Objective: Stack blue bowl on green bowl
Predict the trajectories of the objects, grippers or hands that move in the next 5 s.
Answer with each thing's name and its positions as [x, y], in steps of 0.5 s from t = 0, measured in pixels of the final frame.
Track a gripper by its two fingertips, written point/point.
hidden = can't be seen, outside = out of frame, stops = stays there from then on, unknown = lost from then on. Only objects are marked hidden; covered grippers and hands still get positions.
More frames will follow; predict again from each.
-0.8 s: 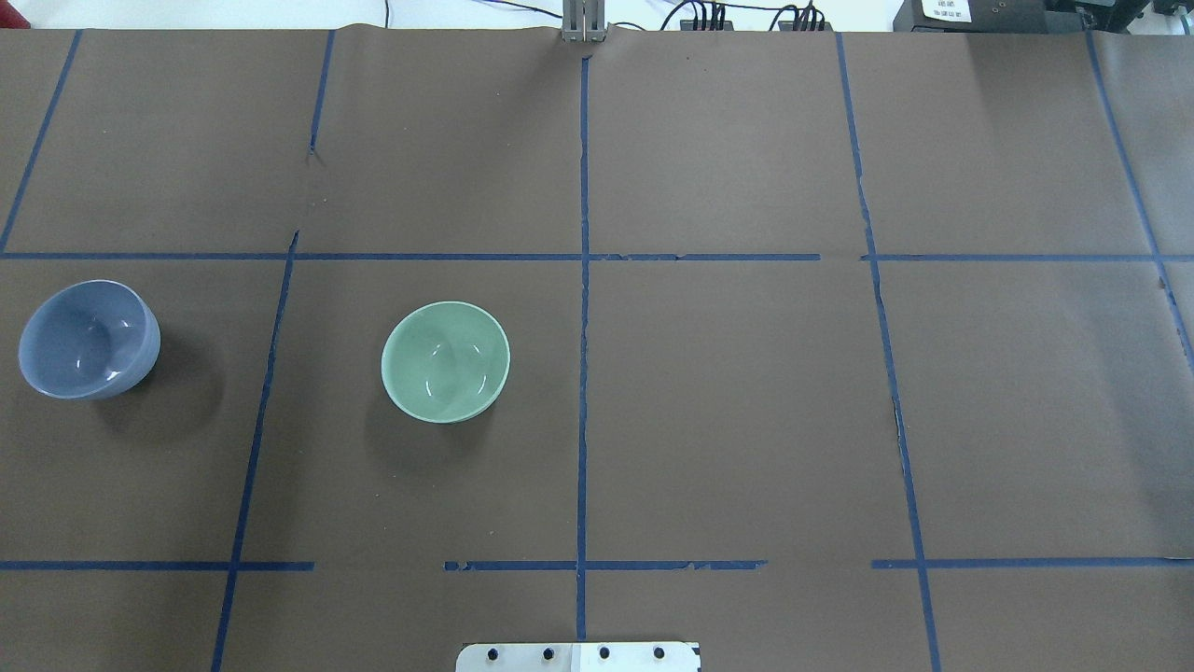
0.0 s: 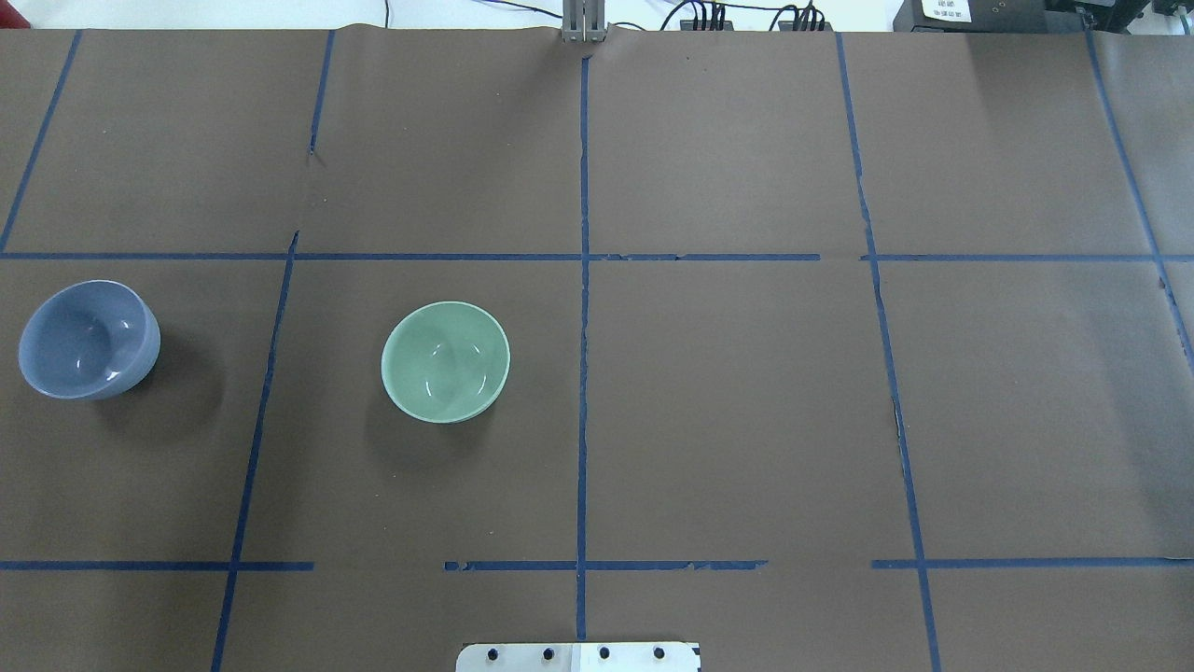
blue bowl: [90, 340] [90, 340] [90, 340] [90, 340] [88, 340] [184, 335] [289, 330] [395, 325] [419, 337] [435, 351] [447, 362]
black robot gripper: outside outside [41, 329]/[0, 342] [60, 334]/[4, 351] [38, 343]/[17, 349] [130, 345]/[115, 351] [235, 347]/[220, 353] [339, 349]/[326, 355] [364, 361]/[351, 367] [381, 374]/[368, 380] [392, 378]/[373, 387]

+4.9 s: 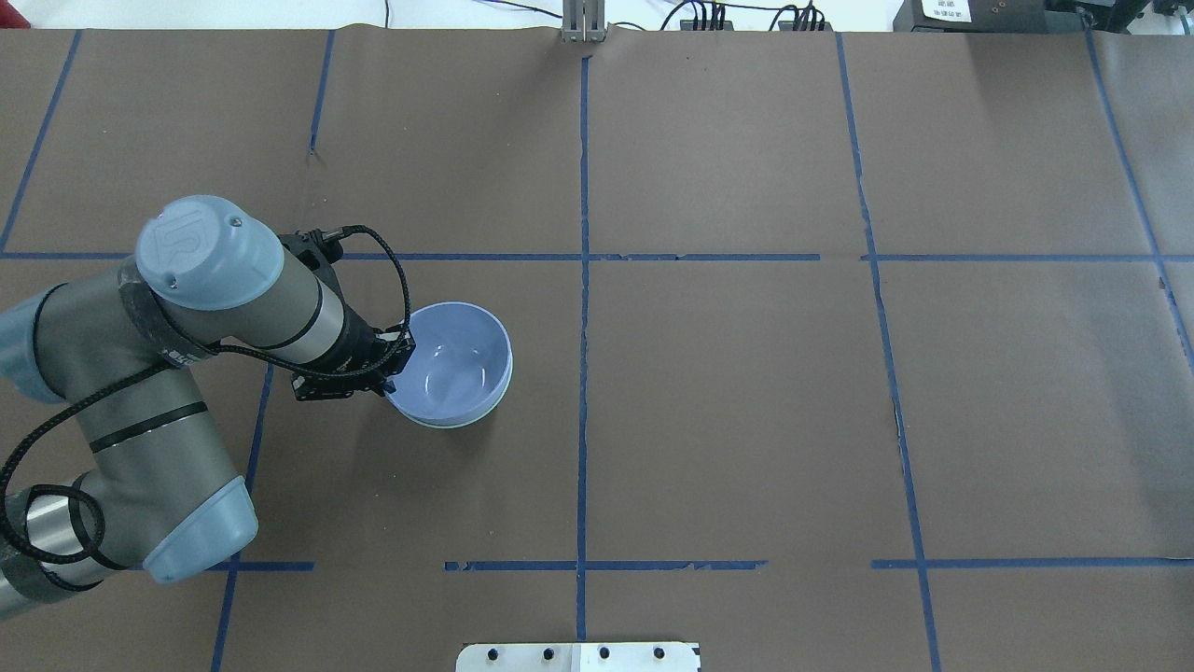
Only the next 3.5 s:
black robot gripper: [395, 385]/[382, 390] [379, 351]/[331, 374] [352, 318]/[271, 354] [256, 293]/[172, 319] outside outside outside outside

